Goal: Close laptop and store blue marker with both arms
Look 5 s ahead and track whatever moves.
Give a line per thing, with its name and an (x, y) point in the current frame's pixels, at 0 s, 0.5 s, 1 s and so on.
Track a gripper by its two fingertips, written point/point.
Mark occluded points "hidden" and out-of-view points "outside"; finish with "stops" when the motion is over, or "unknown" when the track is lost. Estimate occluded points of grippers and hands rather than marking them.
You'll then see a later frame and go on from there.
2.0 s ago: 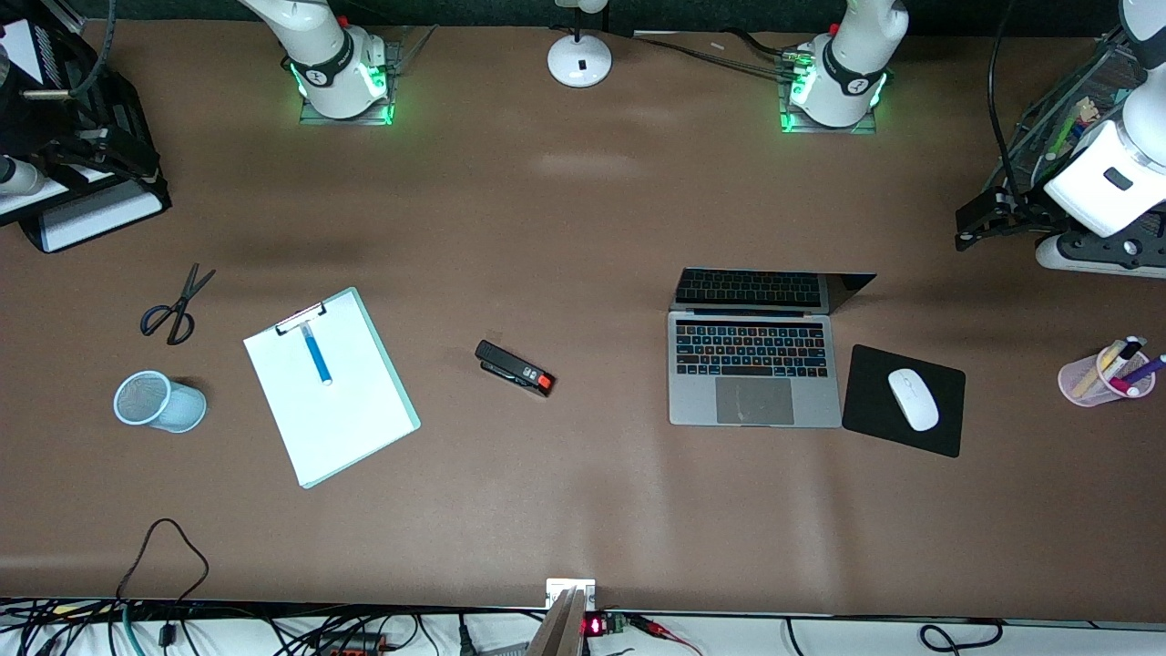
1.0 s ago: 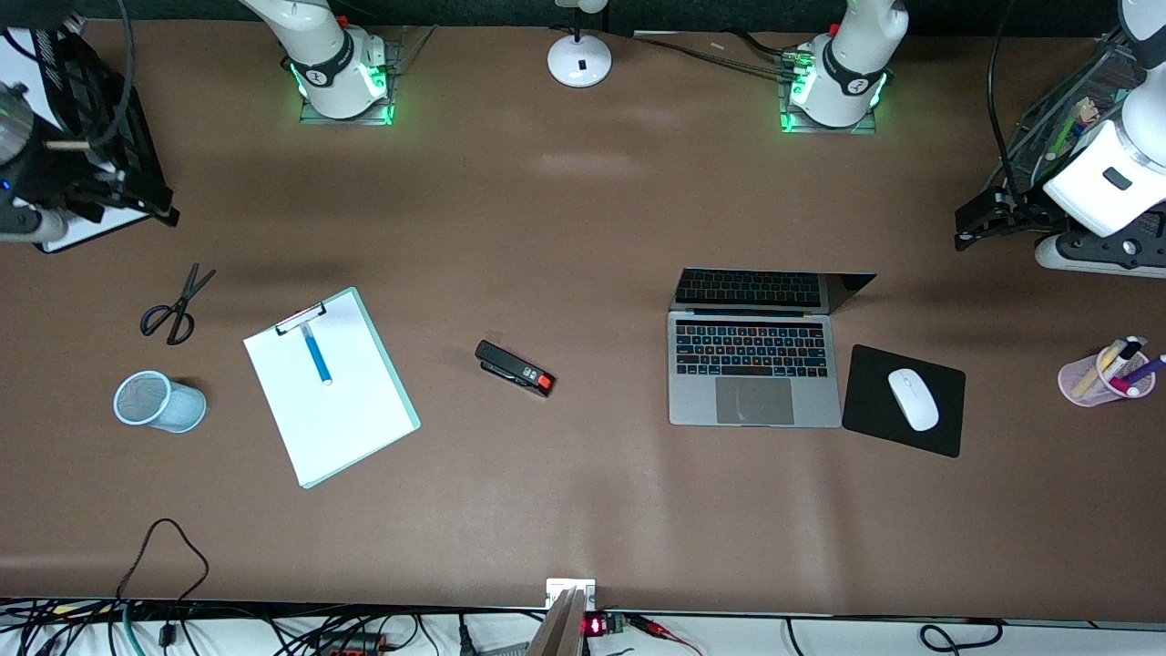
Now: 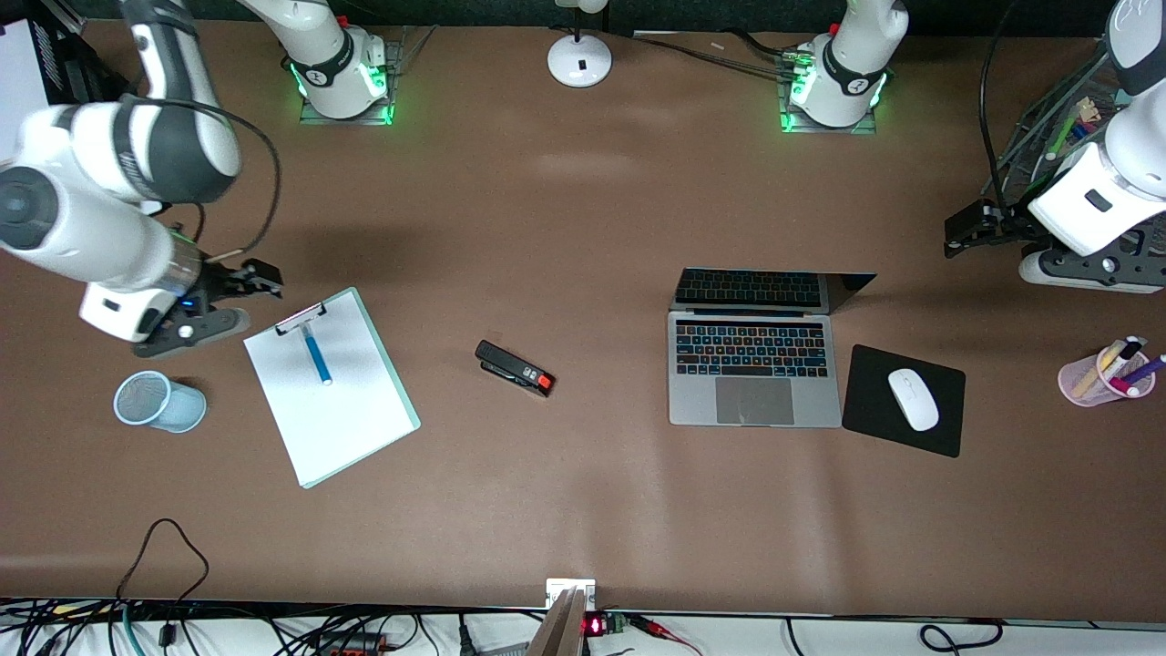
blue marker: (315, 352) (315, 352) (315, 352) (315, 352) (315, 352) (315, 352) (262, 368) (208, 384) (186, 389) (166, 393) (145, 397)
robot's left gripper: (946, 253)/(1018, 259) (934, 248)/(1002, 256) (925, 250)/(982, 257) (943, 246)/(948, 247) (925, 228)/(926, 228) (880, 222)/(881, 223) (805, 202)/(805, 202) (756, 216)/(756, 216) (762, 247)/(762, 247) (774, 281)/(774, 281) (776, 305)/(777, 305)
robot's right gripper: (217, 316)/(274, 297) (263, 346)/(300, 325) (291, 368)/(317, 352) (303, 374)/(325, 361) (308, 378)/(325, 367) (315, 380)/(323, 375) (280, 396)/(289, 390) (216, 401)/(225, 394) (154, 412)/(162, 402) (136, 402)/(144, 392) (136, 409)/(144, 400)

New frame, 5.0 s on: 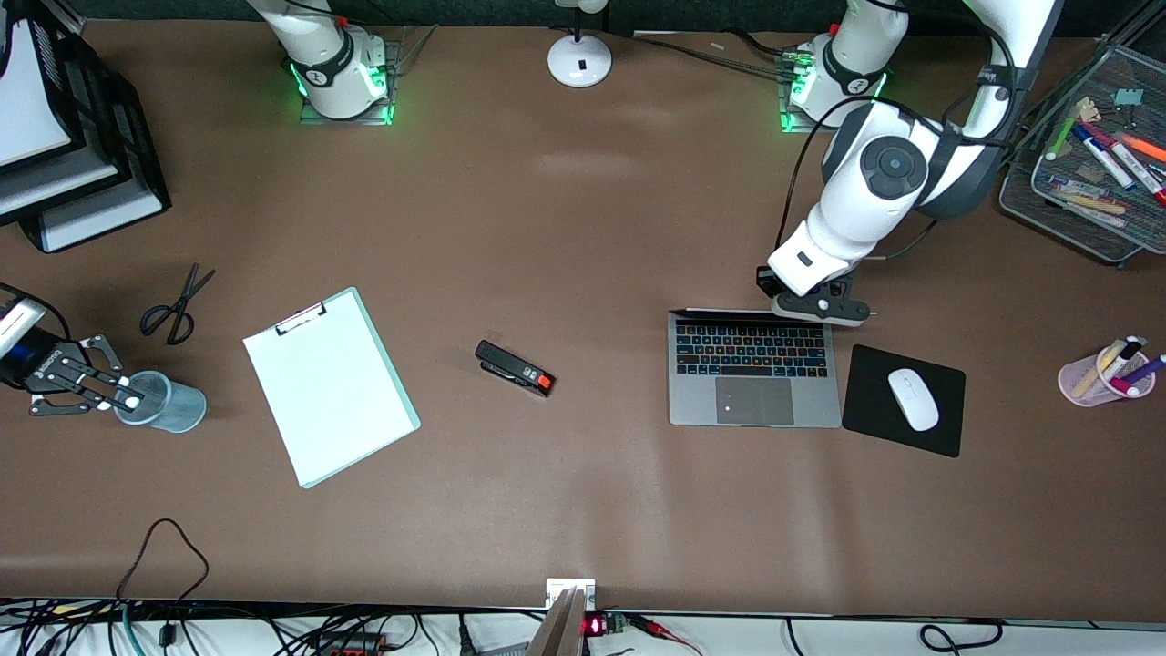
robot's left gripper: (776, 306)/(777, 306) (775, 344)/(775, 344) (773, 376)/(773, 376) (765, 393)/(766, 393) (754, 397)/(754, 397) (756, 400)/(756, 400) (798, 390)/(799, 391) (825, 325)/(862, 328) (830, 285)/(899, 290) (869, 271)/(942, 278) (945, 241)/(1019, 250)
robot's right gripper: (137, 410)/(144, 400) (137, 412)/(150, 396) (104, 430)/(144, 381) (97, 425)/(139, 374) (88, 399)/(143, 359) (103, 337)/(170, 318) (106, 254)/(175, 254) (81, 203)/(154, 205) (68, 197)/(143, 199) stops

